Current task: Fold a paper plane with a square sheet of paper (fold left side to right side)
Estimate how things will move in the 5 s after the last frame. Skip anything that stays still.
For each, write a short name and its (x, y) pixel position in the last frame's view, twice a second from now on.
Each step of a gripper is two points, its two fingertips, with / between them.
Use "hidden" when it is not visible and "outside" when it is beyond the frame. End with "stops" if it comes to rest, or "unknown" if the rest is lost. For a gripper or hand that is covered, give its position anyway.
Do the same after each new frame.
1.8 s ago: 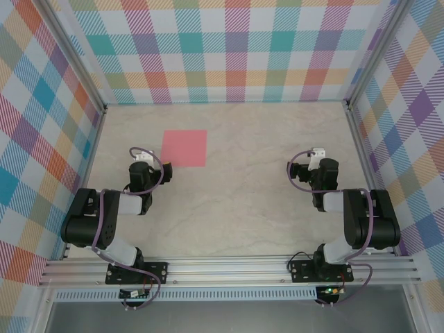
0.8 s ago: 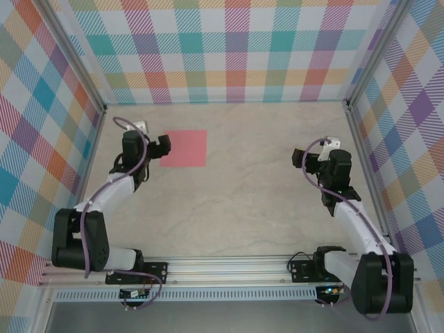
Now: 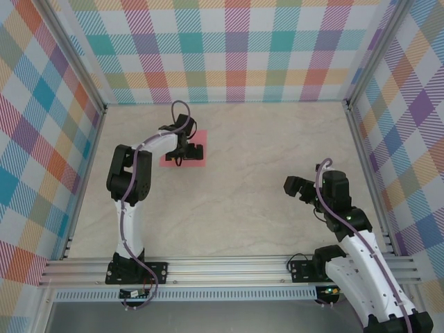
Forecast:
pink square paper sheet: (184, 148) (189, 154) (206, 172) (218, 185) (219, 187) (219, 187) (219, 186) (217, 185) (226, 176) (236, 160) (236, 156)
robot's left gripper: (176, 158)/(198, 157) (181, 163)/(203, 163) (199, 184)/(221, 185) (212, 199)/(236, 199) (203, 199)/(223, 195) (201, 200)/(213, 194) (201, 201)/(212, 196) (201, 200)/(213, 195) (180, 182)/(194, 172) (190, 153)/(198, 148) (217, 150)/(218, 156)
robot's right gripper: (288, 180)/(311, 186) (289, 182)/(312, 188) (290, 182)/(312, 189) (289, 182)/(311, 190) (256, 180)/(278, 184) (225, 165)/(247, 166) (220, 175)/(241, 173) (218, 186)/(230, 185) (227, 175)/(232, 176) (240, 159)/(242, 158) (241, 158)/(241, 156)

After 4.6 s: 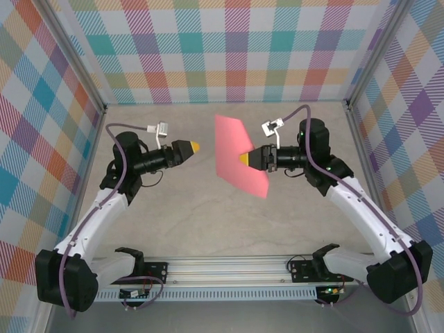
pink square paper sheet: (238, 156) (235, 155) (234, 171) (231, 181) (227, 181) (230, 183) (234, 183) stops
robot's left gripper: (192, 151)/(199, 147) (218, 150)/(219, 157) (221, 161)/(222, 161) (216, 180)/(216, 180) (212, 177)/(214, 176) (220, 174)/(229, 171) (227, 177)/(236, 173) (231, 177)/(235, 175) (221, 178)/(230, 174) (219, 184)/(232, 181) (220, 186)/(231, 183)
robot's right gripper: (240, 158)/(242, 157) (241, 158)/(241, 156) (246, 158)/(261, 154) (247, 170)/(257, 172) (239, 182)/(241, 183) (239, 185)/(242, 186) (243, 177)/(248, 180) (235, 173)/(241, 177) (241, 179)/(241, 180) (243, 181)/(245, 181) (246, 177)/(255, 179)

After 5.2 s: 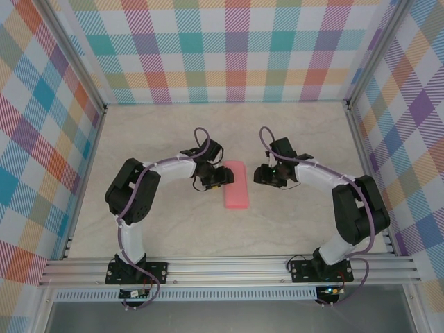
robot's left gripper: (220, 186)/(232, 183) (221, 186)/(232, 183) (221, 186)/(233, 184) (221, 186)/(233, 184) (221, 186)/(233, 184) (221, 186)/(233, 184) (221, 186)/(233, 184) (221, 186)/(234, 184) (231, 173)/(238, 172) (237, 185)/(240, 184) (228, 189)/(229, 189)
robot's right gripper: (256, 180)/(265, 181) (261, 190)/(269, 192) (262, 191)/(270, 192) (261, 191)/(270, 192) (260, 189)/(269, 190) (253, 187)/(257, 188) (243, 191)/(244, 192) stops

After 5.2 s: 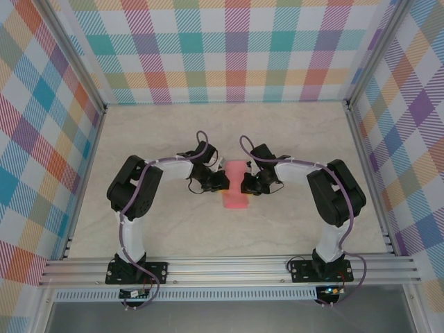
robot's left gripper: (226, 189)/(228, 189) (223, 182)/(225, 182) (231, 185)/(234, 184) (231, 185)/(234, 185) (231, 185)/(234, 185) (231, 187)/(233, 187) (229, 200)/(232, 200) (227, 211)/(230, 212) (225, 220)/(228, 221) (233, 195)/(237, 195) (234, 200)/(236, 200)
robot's right gripper: (243, 193)/(245, 193) (243, 193)/(244, 193) (242, 193)/(244, 193) (243, 187)/(245, 187) (234, 168)/(236, 169) (236, 173)/(237, 173) (235, 175)/(236, 175) (235, 175)/(237, 175) (235, 175)/(236, 176) (235, 175)/(236, 176) (237, 172)/(239, 173)

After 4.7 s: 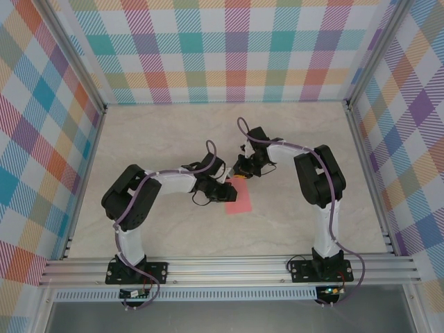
robot's left gripper: (233, 200)/(236, 200) (234, 200)/(236, 200) (234, 200)/(236, 199) (233, 196)/(236, 195) (230, 189)/(233, 188) (225, 175)/(228, 174) (225, 168)/(227, 168) (215, 157)/(218, 156) (233, 175)/(236, 175) (234, 183)/(237, 183) (232, 182)/(234, 182)
robot's right gripper: (235, 175)/(236, 175) (242, 166)/(243, 166) (246, 204)/(247, 204) (246, 205)/(247, 205) (247, 204)/(247, 205) (247, 204)/(247, 204) (247, 204)/(247, 204) (247, 204)/(247, 204) (249, 205)/(251, 205) stops

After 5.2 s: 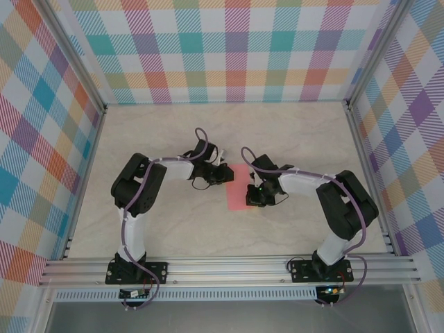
robot's left gripper: (231, 179)/(233, 178) (228, 167)/(229, 167) (214, 159)/(218, 158) (230, 176)/(235, 176) stops
robot's right gripper: (249, 205)/(250, 205) (249, 205)/(250, 205) (244, 192)/(255, 193) (250, 195)/(272, 197) (250, 193)/(270, 199) (249, 192)/(264, 200) (242, 192)/(255, 198) (240, 194)/(253, 199) (241, 196)/(254, 201) (241, 196)/(253, 201) (236, 190)/(248, 195)

